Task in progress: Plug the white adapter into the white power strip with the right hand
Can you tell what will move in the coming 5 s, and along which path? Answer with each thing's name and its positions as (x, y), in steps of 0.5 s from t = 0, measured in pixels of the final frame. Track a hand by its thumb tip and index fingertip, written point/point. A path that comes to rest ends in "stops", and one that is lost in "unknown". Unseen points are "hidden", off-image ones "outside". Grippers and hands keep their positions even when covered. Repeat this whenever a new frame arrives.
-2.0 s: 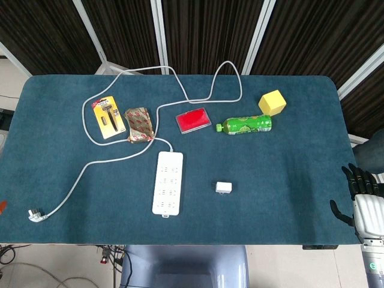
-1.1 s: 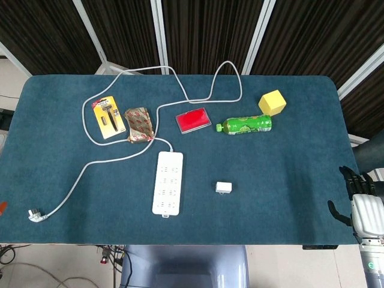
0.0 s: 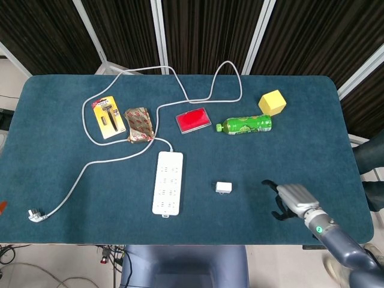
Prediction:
white adapter: (223, 188) (223, 188) (223, 188) (223, 188) (220, 188) (213, 185) stops
right robot hand: (272, 212)/(262, 182) (251, 217)/(241, 191) (246, 215)/(237, 189) (243, 214)/(233, 190) (238, 214)/(227, 190) (230, 211)/(219, 186) (228, 202)/(219, 170) (225, 194)/(222, 159) (216, 195)/(216, 166) (214, 191)/(214, 173) (210, 190)/(211, 176)

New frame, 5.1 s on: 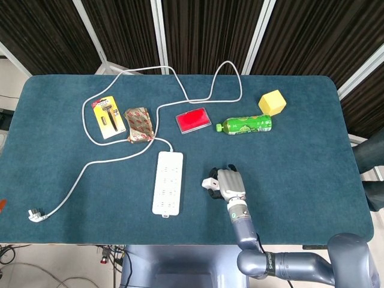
white adapter: (211, 184) (209, 185) (204, 180) (195, 173) (185, 168) (182, 165) (176, 167) stops
right robot hand: (210, 190)/(211, 176) (208, 190)/(208, 178) (204, 185)/(202, 173) (196, 179)/(193, 166) (185, 176)/(182, 162) (182, 173)/(180, 160) (175, 175)/(172, 161) stops

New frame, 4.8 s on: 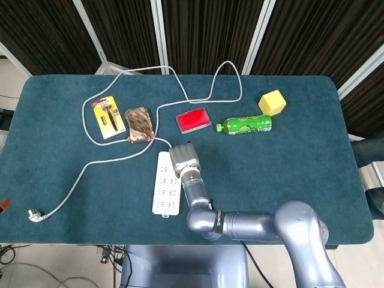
white adapter: (178, 166) (177, 166) (177, 166) (174, 167) (173, 167) (173, 167) (171, 167) (170, 168) (169, 169) (172, 170) (173, 171)
right robot hand: (177, 173)/(173, 160) (176, 174)/(173, 160) (176, 174)/(172, 160) (174, 174)/(169, 161) (173, 174)/(169, 161) (172, 174)/(168, 161) (170, 175)/(166, 162) (170, 175)/(165, 163) (168, 176)/(163, 164) (170, 177)/(164, 163) (172, 178)/(161, 155)

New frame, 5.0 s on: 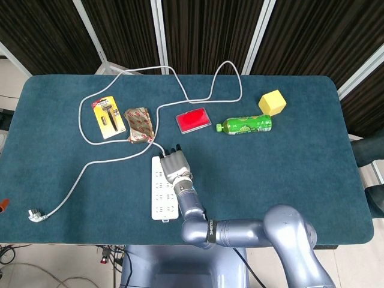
right robot hand: (172, 178)/(161, 155) (178, 182)/(163, 148) (202, 181)/(188, 145) (208, 180)/(197, 153) (198, 185)/(186, 160) (188, 188)/(176, 163) (181, 190)/(169, 166) (180, 191)/(168, 168) stops

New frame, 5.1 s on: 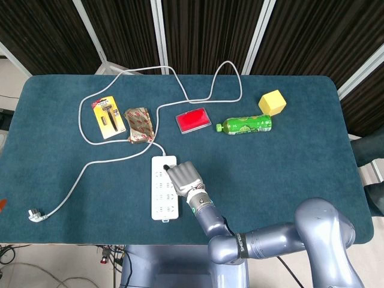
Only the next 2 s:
white adapter: (174, 171) (174, 171) (174, 171) (174, 169) (174, 163)
right robot hand: (179, 191)/(166, 167) (179, 192)/(166, 168) (180, 192)/(168, 168) (178, 186)/(167, 166) (172, 166)/(165, 156)

